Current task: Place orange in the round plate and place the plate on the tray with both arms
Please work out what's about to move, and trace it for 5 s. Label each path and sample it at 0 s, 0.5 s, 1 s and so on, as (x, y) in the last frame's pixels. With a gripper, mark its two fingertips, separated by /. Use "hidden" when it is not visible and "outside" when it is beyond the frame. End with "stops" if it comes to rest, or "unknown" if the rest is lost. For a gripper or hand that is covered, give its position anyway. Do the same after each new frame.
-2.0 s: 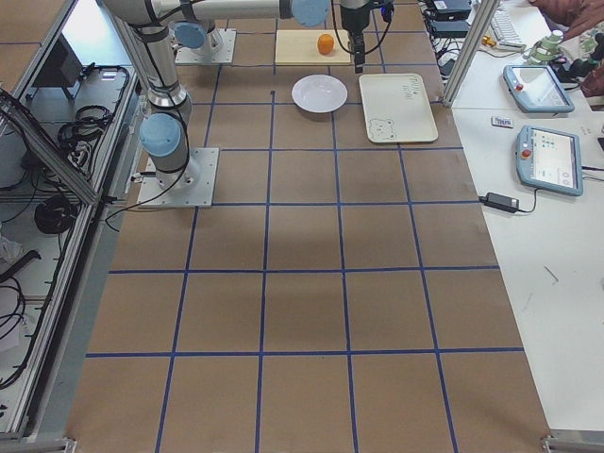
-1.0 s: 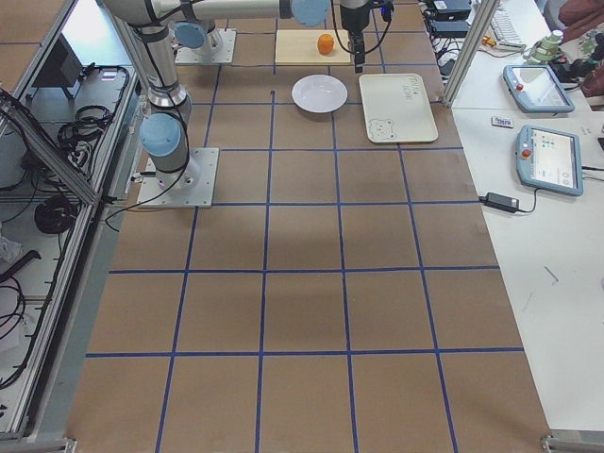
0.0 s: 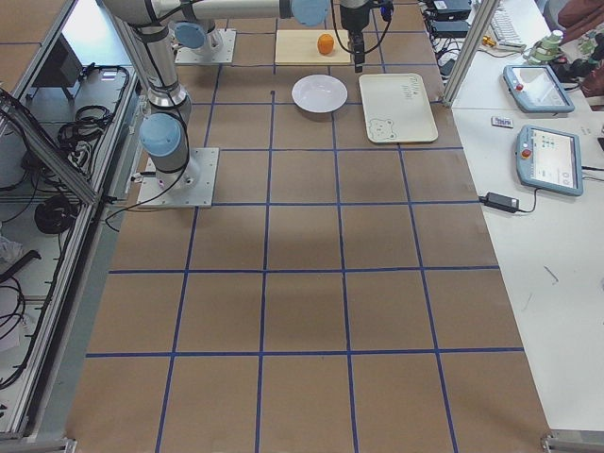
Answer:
robot's left gripper: outside outside outside outside (338, 13)/(340, 25) (334, 23)/(336, 35) (330, 31)/(332, 43) (329, 35)/(330, 47) (328, 38)/(329, 48) (331, 35)/(333, 45) (327, 51)/(330, 60)

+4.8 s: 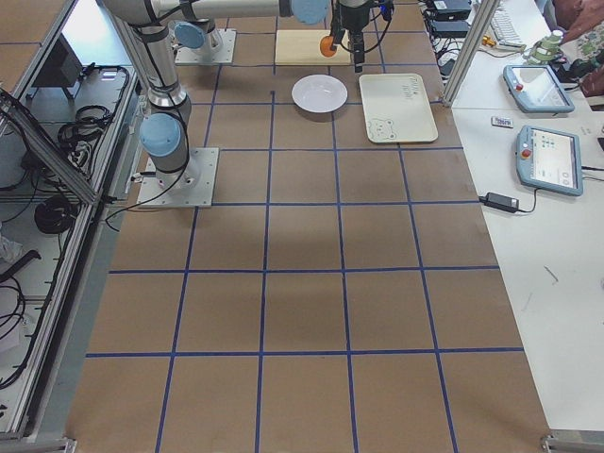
orange: (328, 46) (320, 64) (312, 82) hidden hidden hidden hidden hidden hidden hidden hidden
robot's left gripper: (330, 40)/(332, 49) (326, 64)/(330, 73) (323, 76)/(327, 87) (327, 61)/(333, 73) (335, 6)/(340, 19) outside outside outside stops
robot's right gripper: (356, 54)/(359, 72) (350, 51)/(352, 70) (348, 58)/(351, 76) (352, 72)/(354, 91) (344, 81)/(344, 103) (335, 90)/(334, 112) (327, 93)/(326, 116) (322, 94)/(321, 117) (321, 96)/(317, 117) (317, 97)/(314, 116) (316, 101)/(315, 108)

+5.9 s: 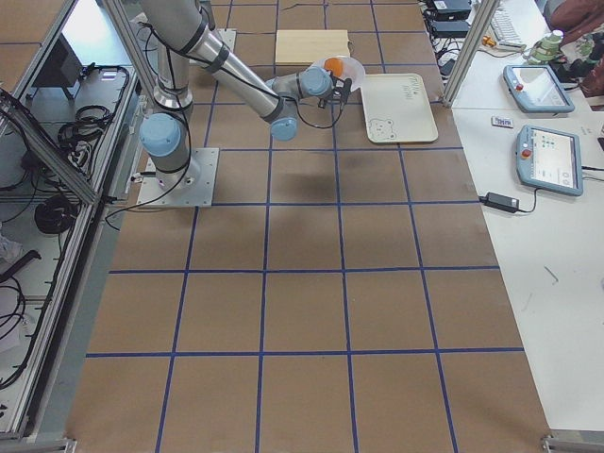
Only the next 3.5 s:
orange: (333, 67) (362, 76) (391, 86) (417, 95) (415, 97) stops
white round plate: (338, 75) (365, 85) (392, 96) (416, 105) (413, 107) stops
robot's right gripper: (331, 91)/(330, 93) (358, 92)/(357, 94) (396, 108)/(395, 110) (405, 117)/(404, 119) (400, 114)/(397, 118) (391, 101)/(379, 120) (381, 116)/(374, 135) (361, 89)/(357, 107)

